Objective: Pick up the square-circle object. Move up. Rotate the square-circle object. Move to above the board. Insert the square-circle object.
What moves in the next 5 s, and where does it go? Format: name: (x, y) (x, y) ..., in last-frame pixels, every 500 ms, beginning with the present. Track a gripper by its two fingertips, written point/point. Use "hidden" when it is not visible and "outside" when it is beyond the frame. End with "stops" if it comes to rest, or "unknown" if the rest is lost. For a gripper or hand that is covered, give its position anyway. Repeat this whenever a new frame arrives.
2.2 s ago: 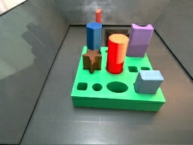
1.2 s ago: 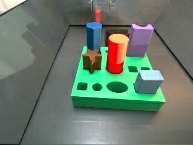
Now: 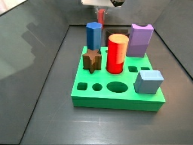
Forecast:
red square-circle peg: (101, 19) (100, 16) (99, 13) (98, 10) (90, 3) (85, 0) (84, 1) (83, 9) (84, 19) (85, 32) (85, 34)
gripper: (105, 20)/(98, 19) (105, 19)/(99, 19) (106, 12)/(99, 12) (102, 7)/(95, 7) outside outside outside (89, 3)/(80, 3) (89, 18)/(81, 18) (90, 30)/(81, 30) (95, 28)/(77, 28)

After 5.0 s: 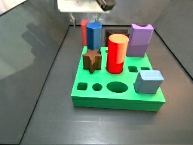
red square-circle peg: (85, 34) (85, 34) (85, 34) (85, 34) (85, 34) (85, 34) (85, 34) (85, 34) (85, 33) (85, 20) (83, 9)
gripper: (95, 28)/(77, 28) (95, 15)/(75, 15) (94, 17)/(76, 14) (92, 18)/(78, 14) (90, 18)/(81, 13) (86, 19)/(84, 13) (84, 19)/(85, 13) (84, 30)/(85, 23) (85, 34)/(86, 31) (85, 22)/(85, 18) (83, 7)/(83, 4)

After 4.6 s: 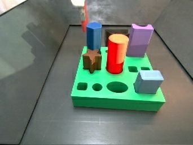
red square-circle peg: (84, 17) (83, 8) (81, 0) hidden hidden hidden hidden hidden hidden hidden (77, 5)
gripper: (84, 19)/(85, 15) (82, 4)/(83, 0) outside outside outside outside outside outside outside outside (90, 7)/(68, 6)

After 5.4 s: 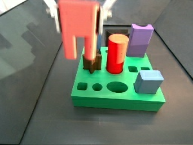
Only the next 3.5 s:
red square-circle peg: (80, 27) (83, 47) (82, 60) (85, 68) (86, 69) (89, 70) (88, 72) (87, 79)
gripper: (92, 34)/(72, 33) (94, 52)/(76, 52) (91, 65)/(75, 65) (95, 71)/(79, 71) (96, 72)/(81, 72) (99, 73)/(83, 73) (97, 75)/(83, 75) (95, 83)/(81, 82)

